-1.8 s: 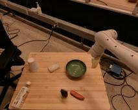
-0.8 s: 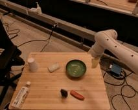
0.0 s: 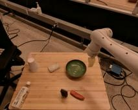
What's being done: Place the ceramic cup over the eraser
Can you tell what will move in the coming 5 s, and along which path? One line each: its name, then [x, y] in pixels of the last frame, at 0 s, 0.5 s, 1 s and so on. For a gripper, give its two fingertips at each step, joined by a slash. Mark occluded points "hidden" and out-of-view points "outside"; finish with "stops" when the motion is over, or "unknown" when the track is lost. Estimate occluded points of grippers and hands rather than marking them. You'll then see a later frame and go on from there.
robot's right gripper: [89, 67]/[85, 55] [80, 67]/[74, 54] [63, 66]/[58, 53] [62, 65]/[57, 53] [52, 68]/[45, 56] [40, 69]/[34, 58] [40, 69]/[34, 57] [35, 66]/[30, 54] [31, 69]/[25, 58] [31, 68]/[26, 58] [32, 64]/[31, 62]

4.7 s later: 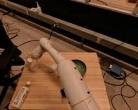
white ceramic cup: [33, 64] [34, 64] [35, 62] [41, 61] [50, 61] [58, 62] [63, 70] [63, 72] [64, 74] [64, 76] [63, 82]
robot's right gripper: [31, 67]/[28, 60] [33, 63]/[32, 62] [34, 61]/[33, 60] [37, 60]/[36, 59] [47, 59]/[46, 58] [56, 61]/[55, 60] [59, 69]/[59, 68] [60, 71]/[59, 70] [60, 71]/[59, 70] [60, 74]/[60, 73] [59, 81]/[59, 80]

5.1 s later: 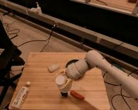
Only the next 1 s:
white ceramic cup: [63, 84] [64, 87] [64, 88]
robot's right gripper: [59, 82]/[59, 81] [61, 90]/[58, 80] [63, 94]/[58, 77]

